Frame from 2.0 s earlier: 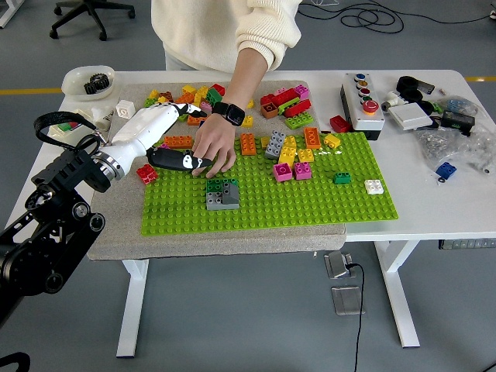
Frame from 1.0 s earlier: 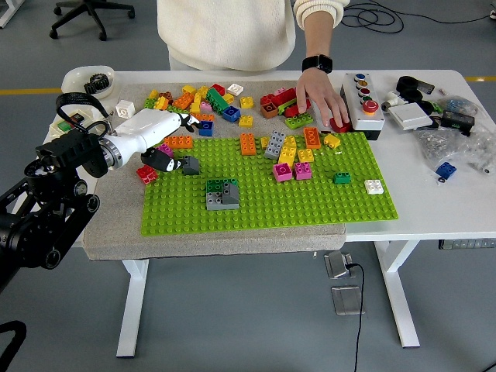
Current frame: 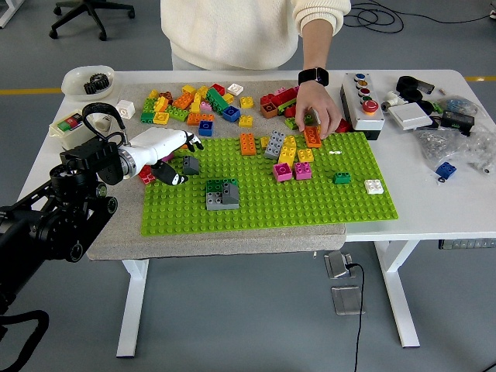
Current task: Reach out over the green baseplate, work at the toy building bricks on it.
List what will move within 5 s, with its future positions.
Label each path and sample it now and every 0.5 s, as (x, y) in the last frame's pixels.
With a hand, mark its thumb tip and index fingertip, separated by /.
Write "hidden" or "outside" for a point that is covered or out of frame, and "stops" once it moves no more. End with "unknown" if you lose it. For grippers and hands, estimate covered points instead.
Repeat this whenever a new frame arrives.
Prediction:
small yellow brick: hidden hidden (291, 84) (275, 73) hidden hidden (263, 85) (264, 85) (263, 86) stops
long orange brick: (312, 137) (313, 114) (305, 96) (274, 80) (253, 88) (246, 92) stops
left white robot hand: (187, 179)/(202, 148) (185, 178)/(200, 148) (183, 179)/(198, 149) (181, 181)/(195, 151) (182, 182)/(193, 153) (189, 181)/(195, 150) (194, 179)/(196, 150) (195, 177)/(198, 153) (196, 178)/(201, 154) (194, 178)/(202, 156) (196, 179)/(204, 158)
human hand with watch on the right: (301, 130)/(322, 137) (305, 104)/(322, 116) (288, 86)/(295, 99) (265, 79)/(271, 88) (251, 81)/(262, 87) (254, 82)/(265, 89) (259, 83)/(267, 90) stops

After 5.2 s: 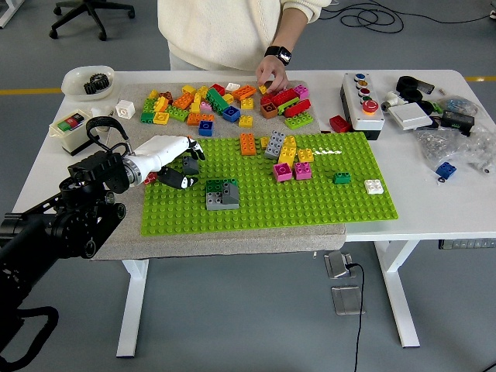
left white robot hand: (197, 181)/(204, 160) (195, 176)/(205, 156) (201, 166)/(207, 138) (200, 156)/(208, 121) (193, 141)/(206, 120) (190, 149)/(202, 126) (188, 169)/(199, 130) (184, 176)/(196, 142) (184, 184)/(195, 150) (183, 185)/(195, 152) (184, 181)/(193, 156)
human hand with watch on the right: (260, 85)/(269, 92) (260, 84)/(269, 92) (257, 79)/(265, 85) (228, 105)/(232, 114) (191, 159)/(193, 176) (221, 125)/(226, 138) (269, 73)/(280, 78) (275, 88)/(288, 88) stops

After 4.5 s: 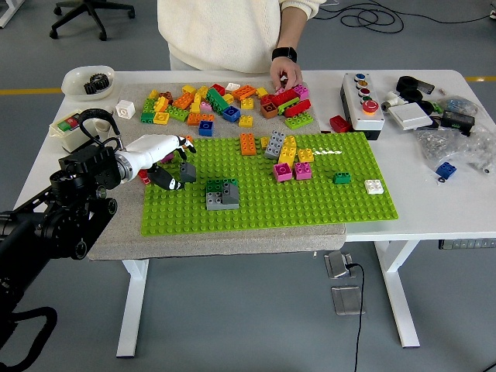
dark gray sloped brick: (188, 172) (188, 172) (188, 171) (188, 170) (189, 164) (190, 154) (200, 155) (216, 165) (222, 168) (225, 173) (226, 172)
left white robot hand: (183, 185)/(195, 152) (184, 181)/(193, 156) (184, 180)/(192, 160) (184, 179)/(192, 160) (185, 173)/(193, 155) (186, 163)/(194, 145) (197, 164)/(205, 145) (212, 176)/(221, 156) (218, 179)/(227, 159) (220, 184)/(229, 163) (221, 183)/(230, 163)

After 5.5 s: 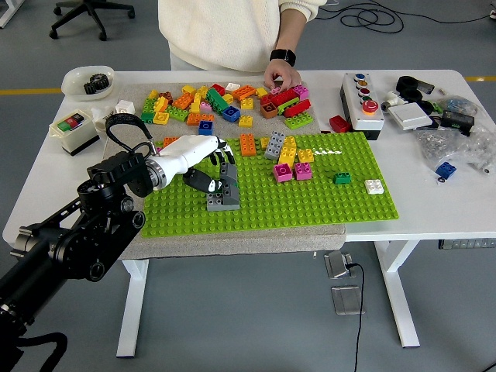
dark gray sloped brick: (229, 173) (229, 167) (229, 172) (229, 174) (228, 170) (222, 166) (216, 164) (207, 167) (196, 168) (193, 179) (196, 187)
left white robot hand: (223, 184)/(233, 164) (225, 177)/(233, 158) (225, 182)/(234, 163) (225, 184)/(233, 164) (223, 181)/(232, 161) (216, 177)/(226, 157) (212, 174)/(219, 154) (206, 177)/(210, 158) (195, 177)/(199, 158) (192, 188)/(196, 170) (194, 196)/(199, 178)
human hand with watch on the right: (273, 88)/(282, 90) (273, 88)/(282, 90) (273, 88)/(282, 90) (273, 88)/(282, 90) (263, 118)/(259, 126) (211, 198)/(221, 228) (215, 197)/(225, 227) (245, 169)/(248, 203) (242, 160)/(253, 198) (223, 134)/(226, 157) (227, 88)/(231, 94)

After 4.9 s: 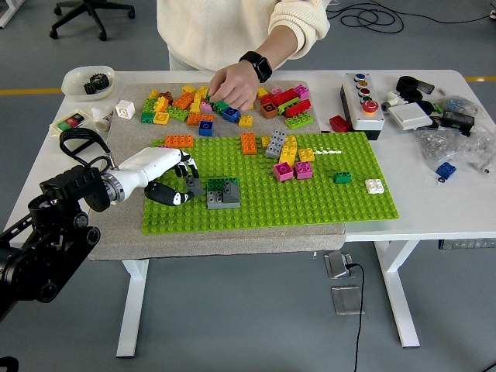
dark gray sloped brick: (195, 186) (204, 189) (213, 185) (214, 187) (213, 190) (215, 192) (215, 192) (215, 192) (211, 191) (214, 191) (216, 193)
left white robot hand: (192, 195)/(198, 177) (201, 198)/(207, 180) (210, 194)/(216, 175) (211, 197)/(217, 178) (210, 200)/(217, 182) (212, 201)/(219, 182) (213, 202)/(219, 183) (212, 202)/(219, 183) (209, 200)/(214, 182) (211, 201)/(217, 183) (214, 204)/(220, 185)
human hand with watch on the right: (210, 95)/(212, 101) (277, 72)/(288, 76) (273, 86)/(286, 88) (273, 86)/(285, 88) (273, 86)/(285, 88) (273, 86)/(285, 88) (279, 88)/(293, 89) (310, 97)/(334, 97) (291, 121)/(319, 135) (285, 126)/(313, 145) (284, 127)/(313, 146)

